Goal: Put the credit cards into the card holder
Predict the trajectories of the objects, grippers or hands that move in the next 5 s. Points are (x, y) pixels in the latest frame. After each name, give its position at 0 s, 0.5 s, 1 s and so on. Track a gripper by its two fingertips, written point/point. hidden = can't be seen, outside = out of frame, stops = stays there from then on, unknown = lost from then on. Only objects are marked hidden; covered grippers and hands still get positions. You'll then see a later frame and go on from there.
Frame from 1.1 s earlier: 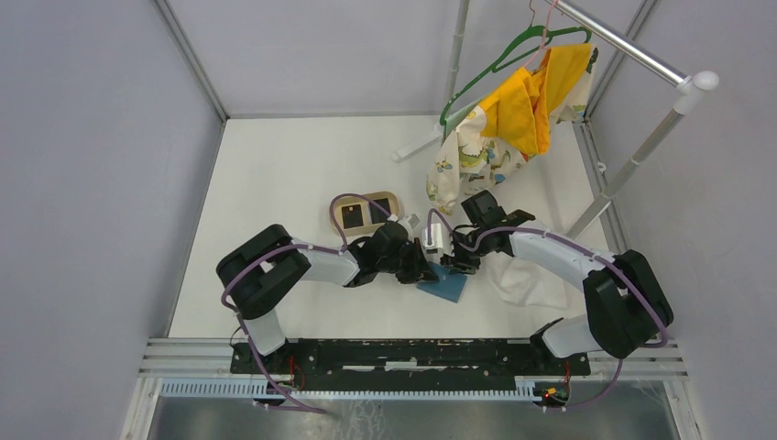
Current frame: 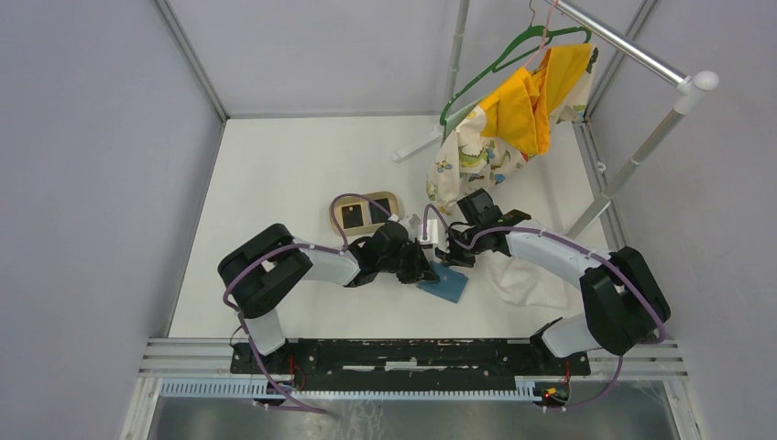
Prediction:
robot's right gripper: (443, 263)/(442, 263) (445, 268)/(445, 268) (448, 276)/(448, 276) stops

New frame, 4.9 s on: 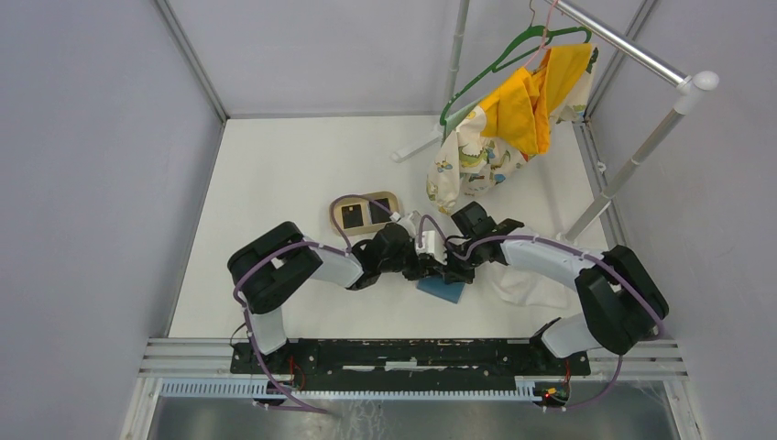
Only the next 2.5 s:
robot's left gripper: (445, 274)/(445, 274) (444, 274)/(444, 274) (423, 244)/(430, 244) (364, 201)/(397, 205) (340, 200)/(374, 206) (326, 208)/(358, 214)
robot's right gripper: (445, 281)/(445, 281) (444, 286)/(444, 280) (457, 269)/(457, 241) (479, 200)/(502, 167) (481, 179)/(514, 152) (481, 184)/(511, 156)

